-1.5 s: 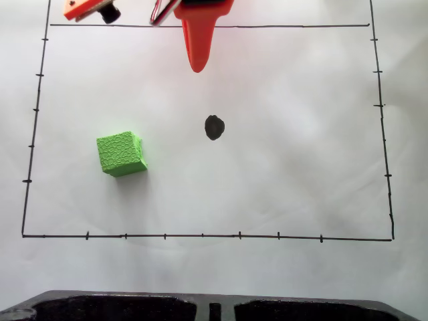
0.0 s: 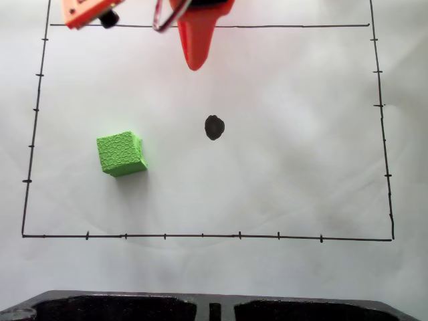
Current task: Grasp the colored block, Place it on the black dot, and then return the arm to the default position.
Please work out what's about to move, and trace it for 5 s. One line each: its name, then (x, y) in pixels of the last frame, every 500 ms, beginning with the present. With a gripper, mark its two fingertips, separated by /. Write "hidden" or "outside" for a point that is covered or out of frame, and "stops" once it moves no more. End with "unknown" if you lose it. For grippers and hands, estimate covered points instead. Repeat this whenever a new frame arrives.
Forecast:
green textured block: (122, 154) (122, 154) (122, 154) (122, 154) (122, 154) (122, 154) (122, 154) (121, 153) (120, 150) (146, 132) (177, 117)
gripper: (194, 71)/(194, 71) (163, 63)/(163, 63) (126, 81)/(126, 82) (105, 104)/(105, 105) (103, 112)/(99, 142) (111, 117)/(108, 166) (126, 131)/(128, 180) (128, 137)/(129, 185) (125, 137)/(126, 160) (131, 123)/(128, 142) (184, 101)/(183, 120)

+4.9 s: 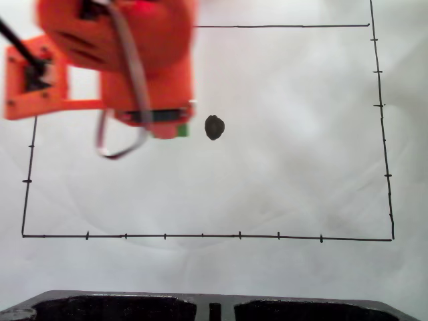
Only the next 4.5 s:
green textured block: (167, 116) (206, 119) (206, 125) (212, 128) stops
gripper: (174, 100)/(173, 119) (205, 97)/(204, 115) (205, 104)/(204, 122) (214, 104)/(214, 138) (213, 79)/(218, 132) (203, 29)/(215, 61) (187, 20)/(187, 20) (185, 55)/(185, 55) (174, 85)/(174, 85) (176, 87)/(176, 87)

